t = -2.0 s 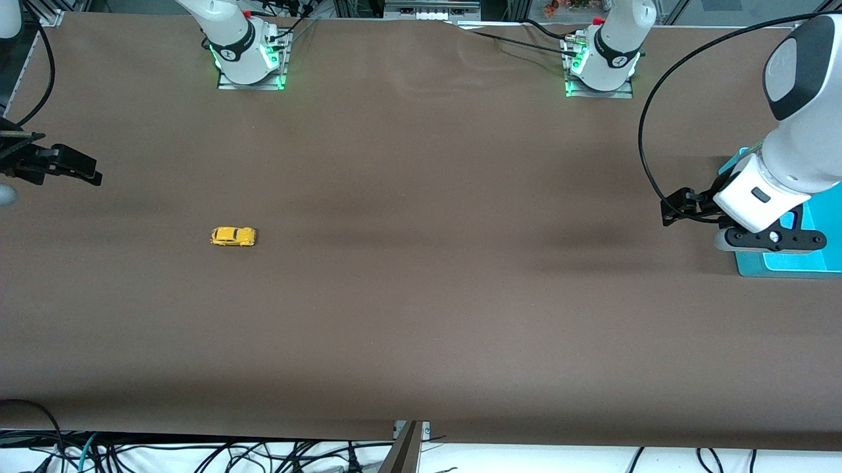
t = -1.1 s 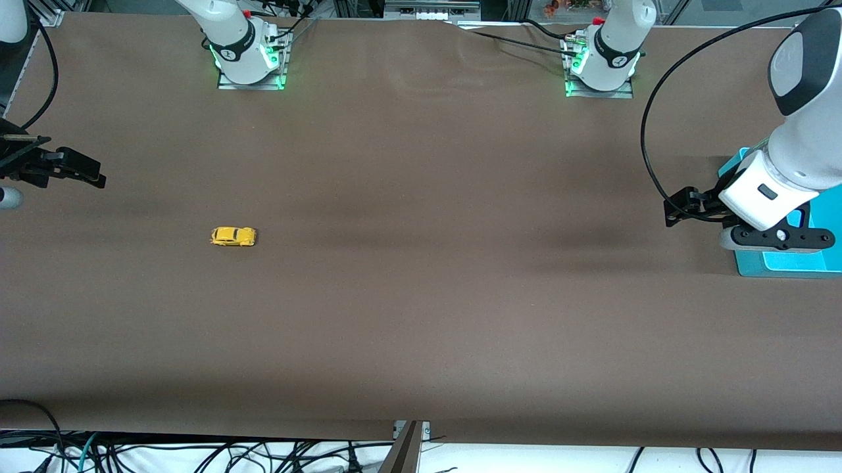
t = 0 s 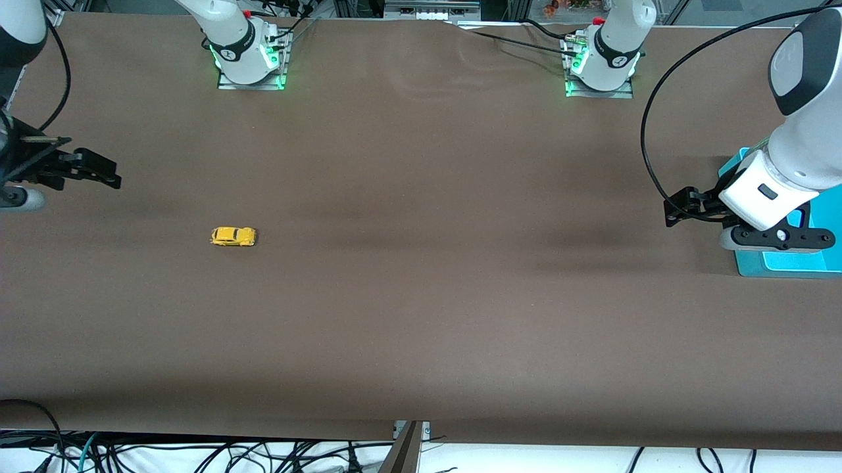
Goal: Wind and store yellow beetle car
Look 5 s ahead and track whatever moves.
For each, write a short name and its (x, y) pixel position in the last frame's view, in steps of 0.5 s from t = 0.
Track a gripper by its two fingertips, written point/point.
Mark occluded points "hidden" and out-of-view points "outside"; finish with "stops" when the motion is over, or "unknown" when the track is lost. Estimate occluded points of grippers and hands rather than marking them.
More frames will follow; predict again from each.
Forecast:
yellow beetle toy car: (234, 236) (234, 236) (234, 236) (234, 236) (234, 236) (234, 236) (234, 237) (232, 238) (204, 238) (171, 237) (205, 238)
robot's left gripper: (669, 221)/(721, 223) (669, 222)/(721, 224) (676, 221)/(729, 223) (676, 222)/(728, 222) (678, 223)/(730, 221) (650, 228)/(701, 228) (658, 237)/(710, 240) (650, 236)/(698, 239) (654, 228)/(704, 235) (674, 229)/(726, 238) (685, 216)/(740, 225)
robot's right gripper: (65, 185)/(117, 184) (117, 196)/(166, 190) (150, 214)/(190, 190) (189, 243)/(211, 209) (216, 251)/(227, 217) (224, 249)/(230, 217) (227, 247)/(229, 224) (228, 242)/(229, 230) (192, 242)/(194, 230) (162, 241)/(165, 228) (170, 254)/(175, 224)

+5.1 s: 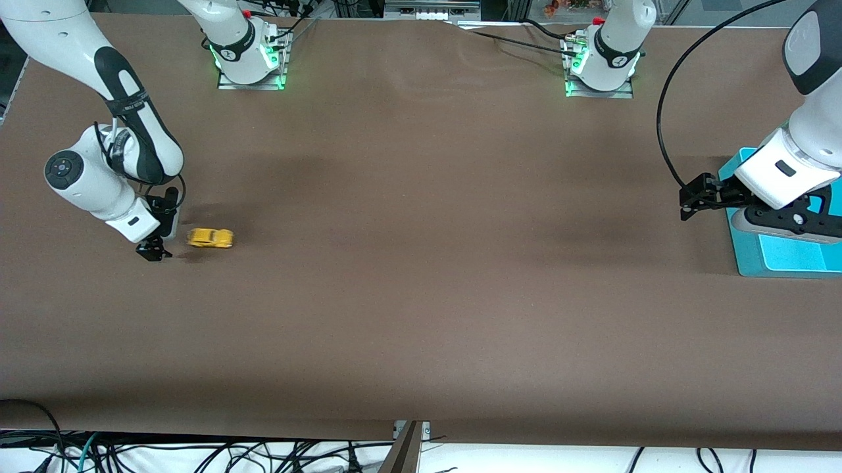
yellow beetle toy car: (210, 238) (368, 246) (539, 254) (677, 260) (714, 261) stops
robot's left gripper: (685, 215)/(739, 223) (684, 214)/(738, 221) (683, 213)/(737, 219) (683, 209)/(736, 215) (678, 209)/(730, 216) (689, 219)/(736, 235) (734, 233)/(767, 264) (724, 248)/(744, 281) (710, 246)/(725, 278) (713, 247)/(726, 279) (713, 257)/(719, 272)
robot's right gripper: (168, 255)/(174, 224) (168, 263)/(174, 230) (166, 273)/(181, 238) (176, 263)/(202, 234) (178, 246)/(215, 232) (157, 224)/(201, 214) (72, 199)/(122, 196) (34, 177)/(89, 178) (38, 170)/(90, 171) stops

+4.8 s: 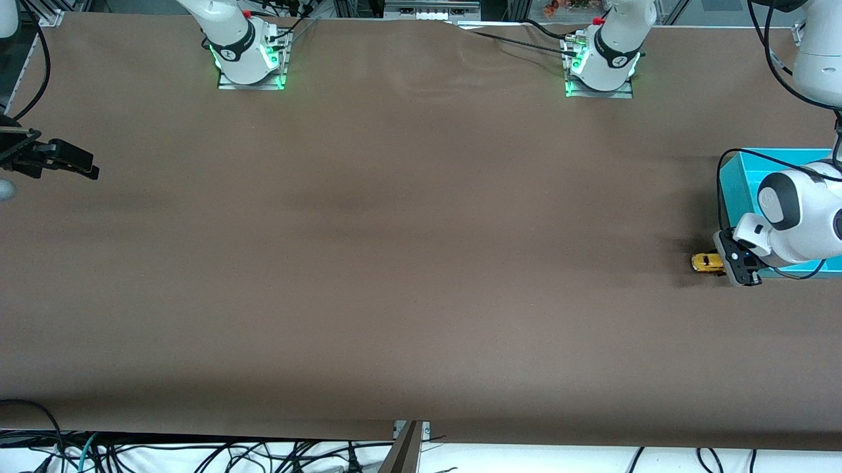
yellow beetle toy car: (714, 261) (718, 260) (774, 227) (803, 216) (785, 220) (779, 221) hidden hidden (779, 221) stops
robot's left gripper: (714, 253)/(723, 275) (716, 252)/(721, 269) (761, 219)/(769, 237) (821, 204)/(829, 220) (784, 211)/(793, 232) (820, 209)/(841, 245) (768, 222)/(801, 256) (710, 222)/(754, 242) (698, 191)/(748, 189) (706, 172)/(755, 168) (713, 174)/(765, 171)

